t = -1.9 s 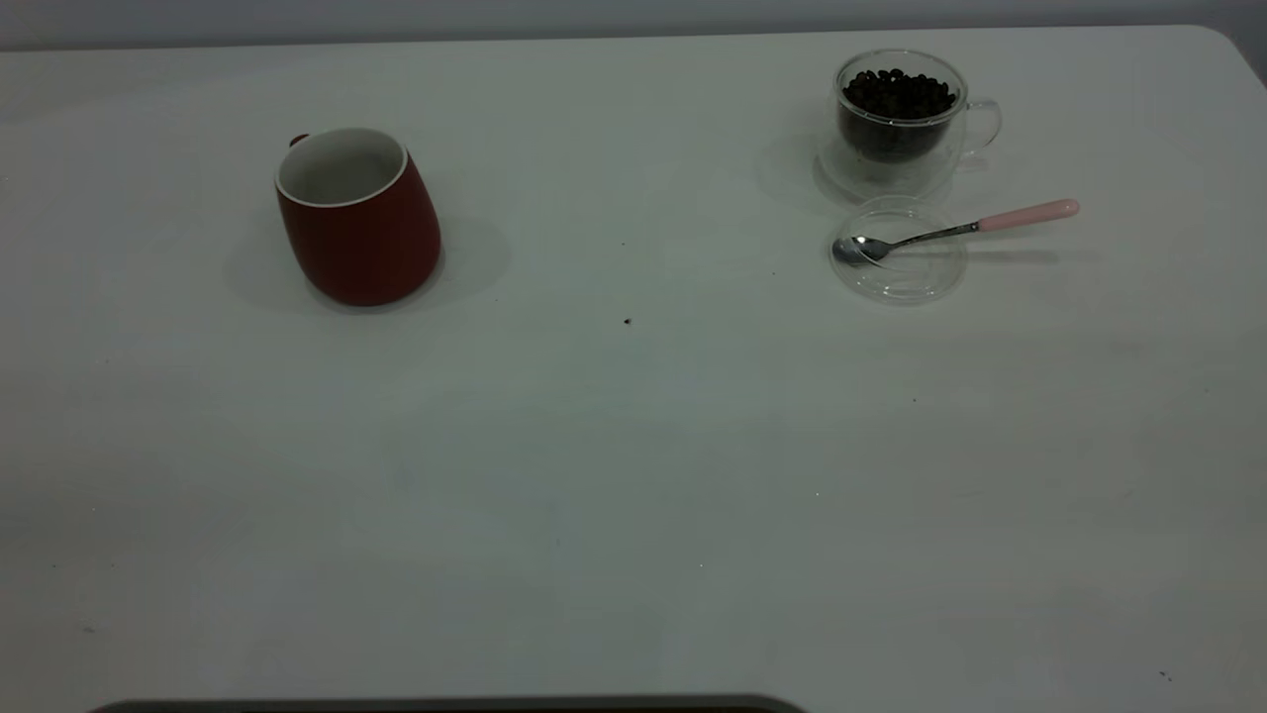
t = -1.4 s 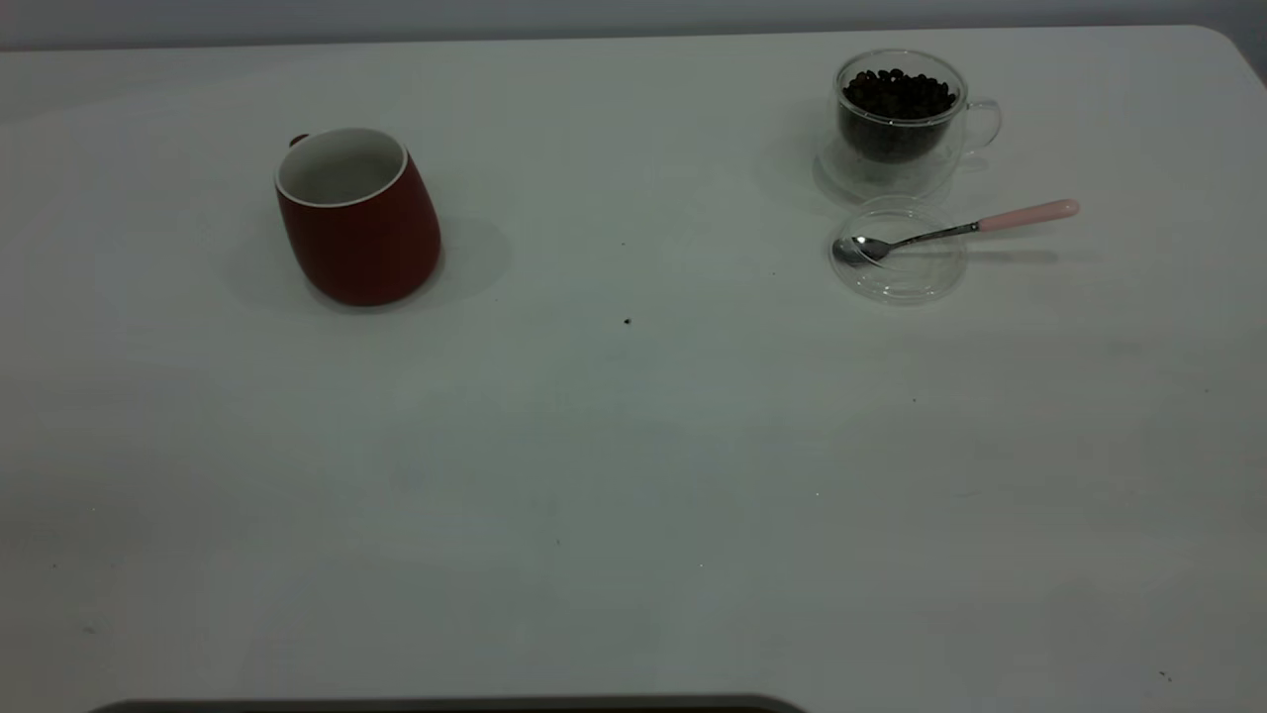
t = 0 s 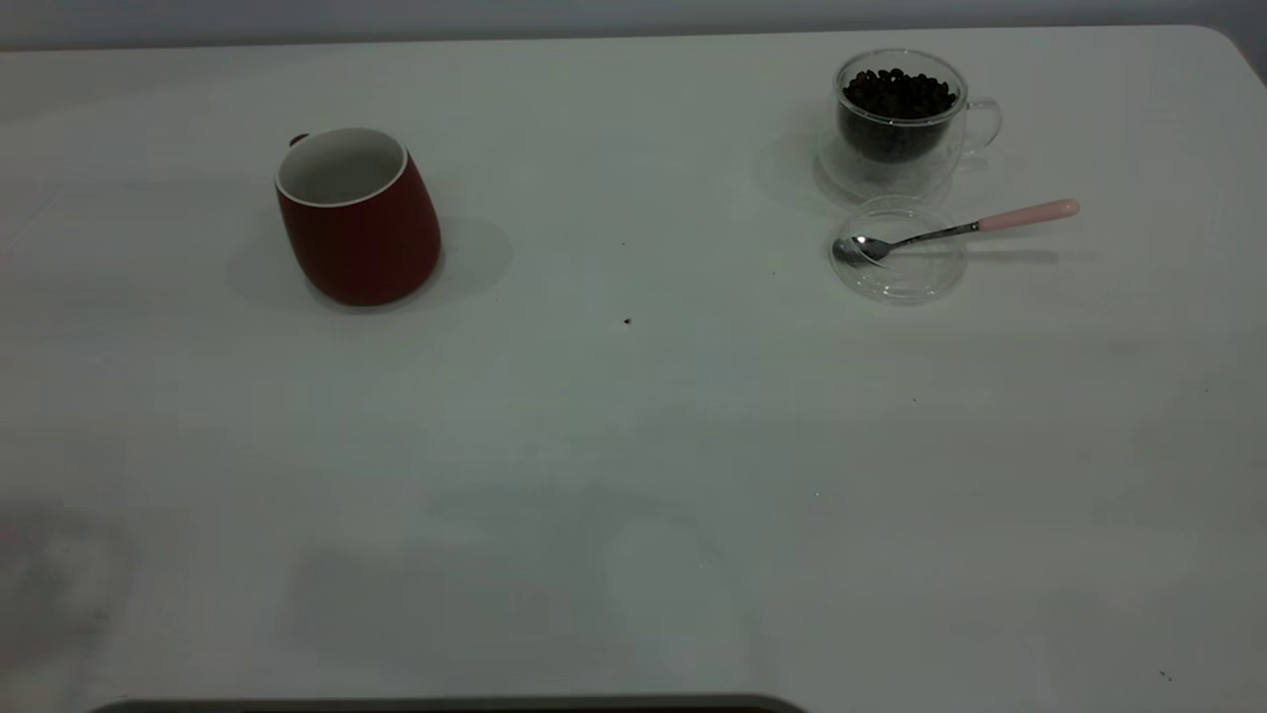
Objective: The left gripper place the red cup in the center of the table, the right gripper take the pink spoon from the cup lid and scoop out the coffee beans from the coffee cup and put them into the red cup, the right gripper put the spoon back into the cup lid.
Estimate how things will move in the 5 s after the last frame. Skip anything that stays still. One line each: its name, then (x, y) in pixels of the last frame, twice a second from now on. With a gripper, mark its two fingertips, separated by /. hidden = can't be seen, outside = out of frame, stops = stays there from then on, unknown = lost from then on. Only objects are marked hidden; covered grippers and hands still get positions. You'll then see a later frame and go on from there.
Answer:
red cup: (358, 216) (359, 216) (388, 215) (417, 214) (448, 214) (485, 216) (521, 218) stops
robot's left gripper: outside outside/(46, 155) (174, 167)/(213, 201) (297, 150)/(299, 202) (390, 148)/(387, 205) (453, 144)/(451, 203) outside outside outside outside outside

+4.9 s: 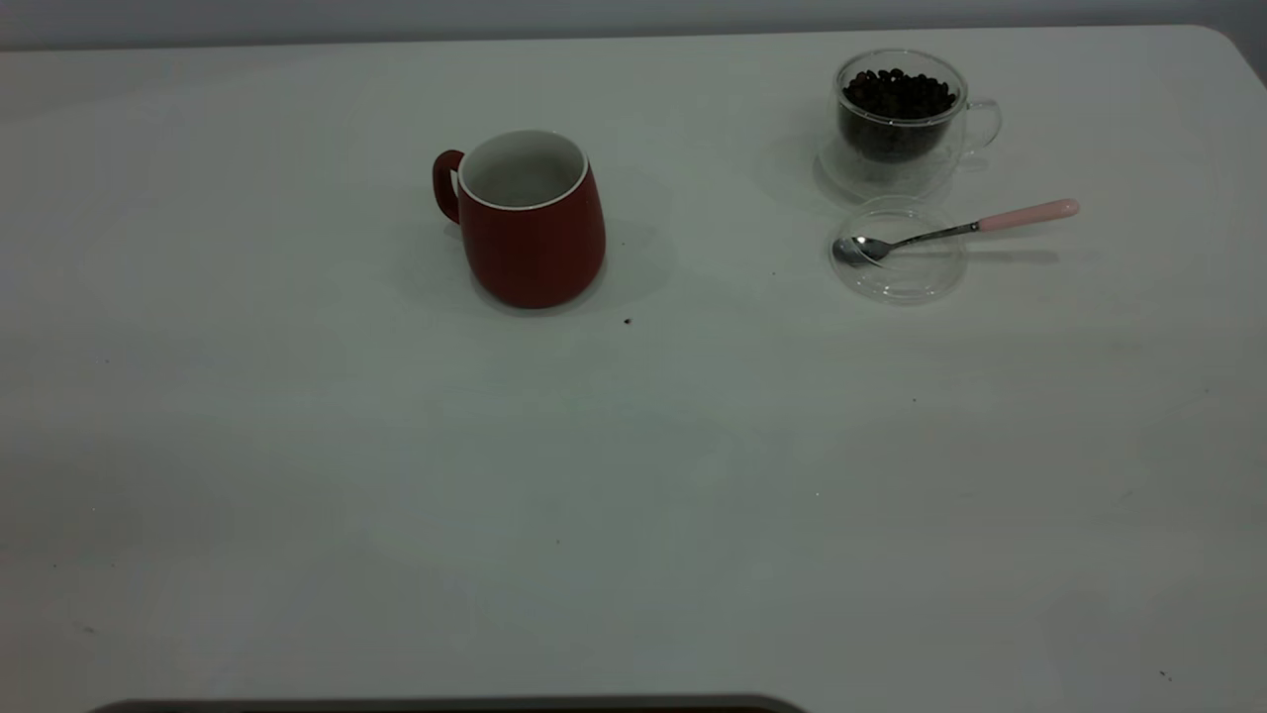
robot's right gripper: outside outside outside outside outside (1087, 62)/(1183, 62) (1094, 128)/(1155, 161) (1070, 169)/(1105, 214) (1032, 192)/(1060, 240) (996, 191)/(1022, 235) (1004, 215)/(1008, 223)

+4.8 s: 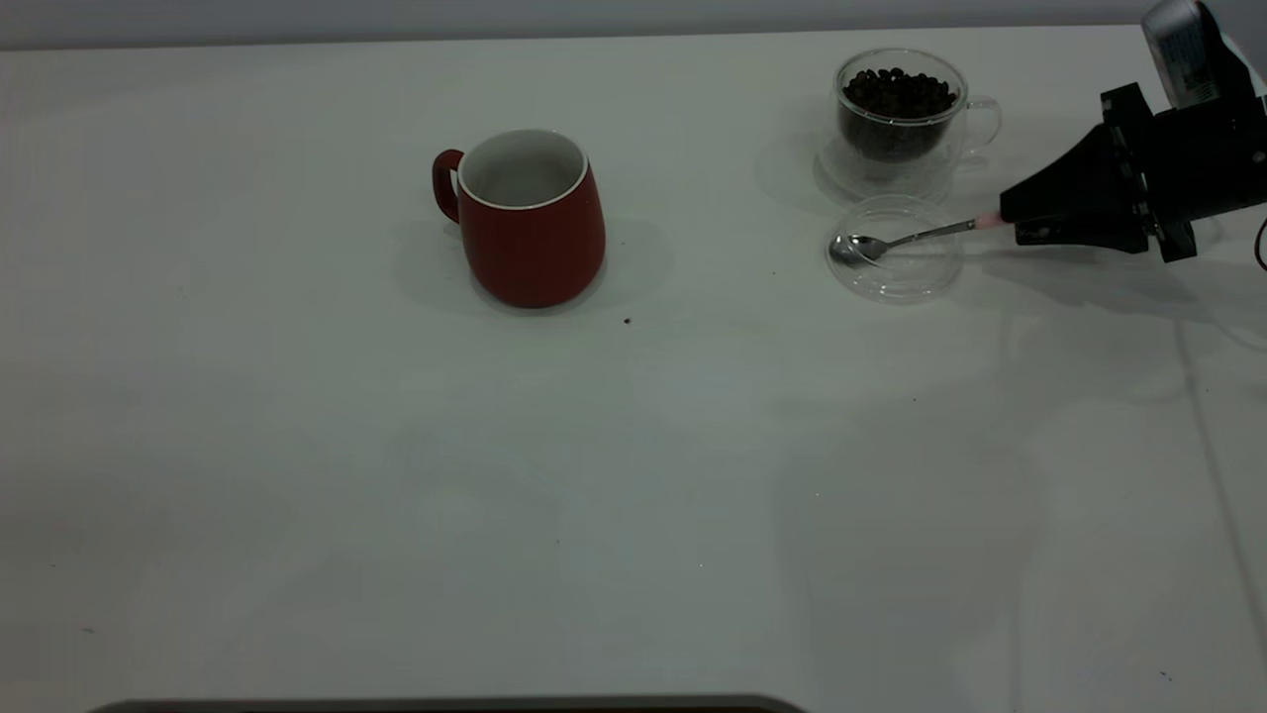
pink-handled spoon: (950, 230) (965, 220) (980, 61) (982, 76) (983, 86) (987, 83) (1000, 73) (980, 51) (960, 28) (898, 9) (665, 5)
robot's right gripper: (1003, 208)/(1018, 232) (1025, 207)/(1029, 214) (1063, 47)/(1066, 56) (1060, 20)/(1066, 28) (1043, 69)/(1049, 77) (1036, 70)/(1041, 80) (1066, 57)/(1071, 68) (1059, 60)/(1062, 72) (1049, 29)/(1049, 44) outside outside

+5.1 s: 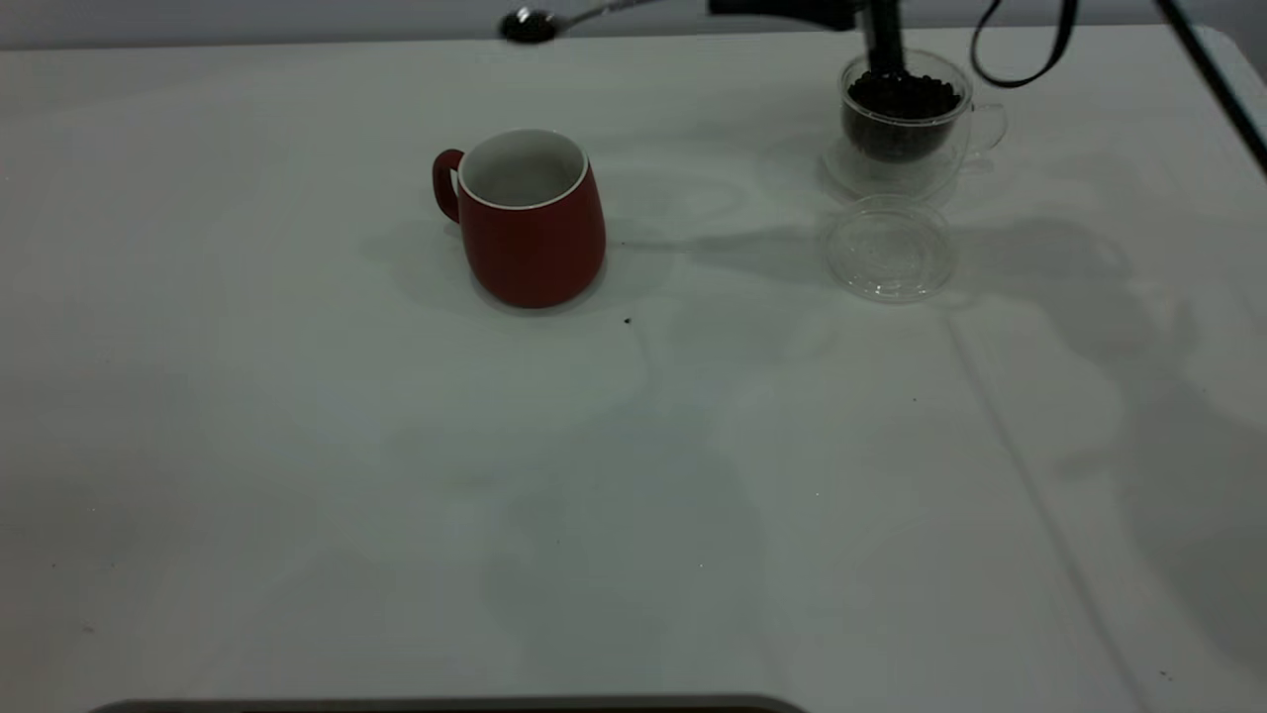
pink-handled spoon: (628, 4) (620, 97) (588, 115) (779, 55) (970, 99) (972, 185) (953, 223) (942, 243) stops
robot's right gripper: outside (678, 66)/(685, 75) (644, 80)/(652, 83) outside (1064, 109)/(1068, 117) (1036, 183)/(1040, 192) (1020, 216)/(1025, 226) (992, 223)/(1009, 259) (1004, 191)/(1032, 230) (1001, 23)/(1024, 75) (1136, 150)/(1202, 148)

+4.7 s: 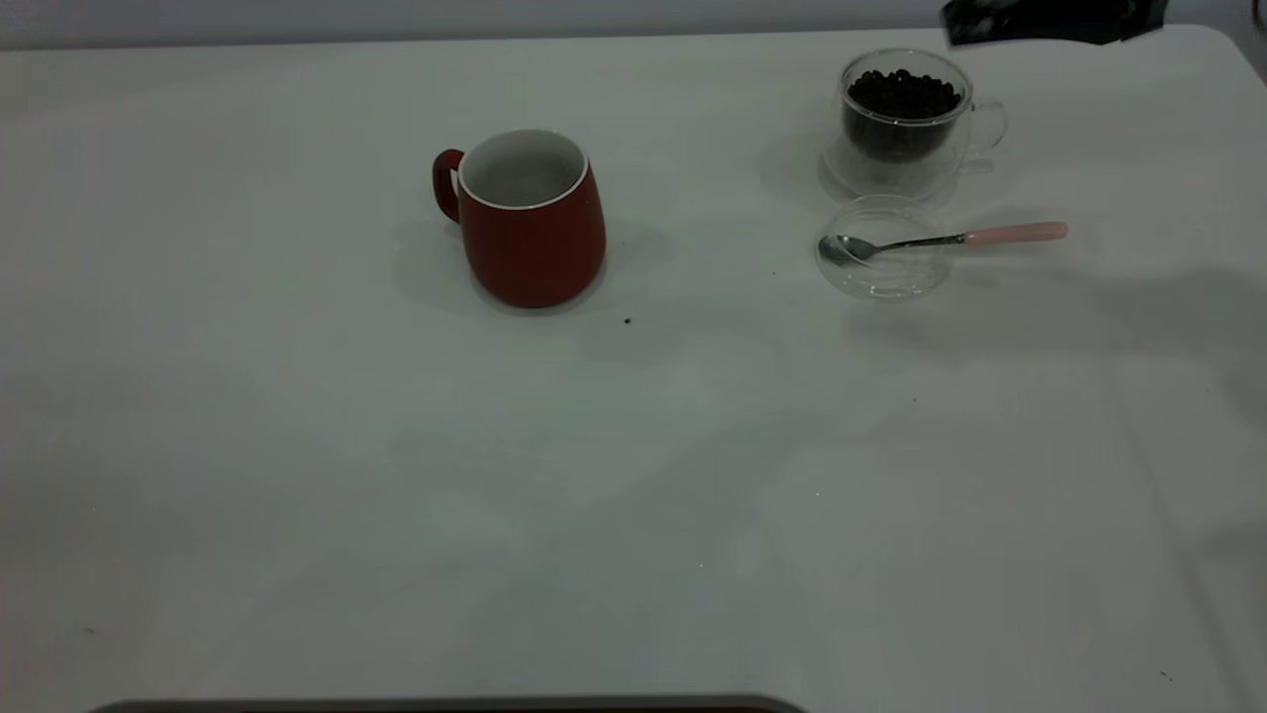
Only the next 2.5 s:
robot's right gripper: outside/(954, 27) outside outside outside outside outside

